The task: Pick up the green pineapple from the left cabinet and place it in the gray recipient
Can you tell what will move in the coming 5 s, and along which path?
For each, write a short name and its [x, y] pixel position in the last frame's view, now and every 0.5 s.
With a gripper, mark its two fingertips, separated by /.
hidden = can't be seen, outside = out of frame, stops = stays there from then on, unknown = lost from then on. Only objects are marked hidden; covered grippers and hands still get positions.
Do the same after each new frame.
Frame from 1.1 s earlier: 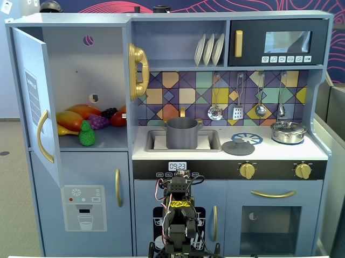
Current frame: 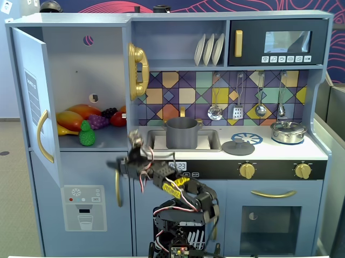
green toy pineapple: [87, 134] [87, 134] [87, 134] [86, 134] [84, 133] [97, 122] [152, 105] [176, 98] hidden hidden [182, 126]
black robot gripper: [106, 163]/[109, 162] [92, 147]/[95, 145] [86, 142]/[92, 140] [80, 139]/[90, 136] [74, 136]/[89, 132] [86, 125]/[102, 122] [140, 108]/[159, 106] [168, 100]/[185, 101] [172, 105]/[190, 106] [172, 117]/[190, 118] [175, 144]/[183, 145]

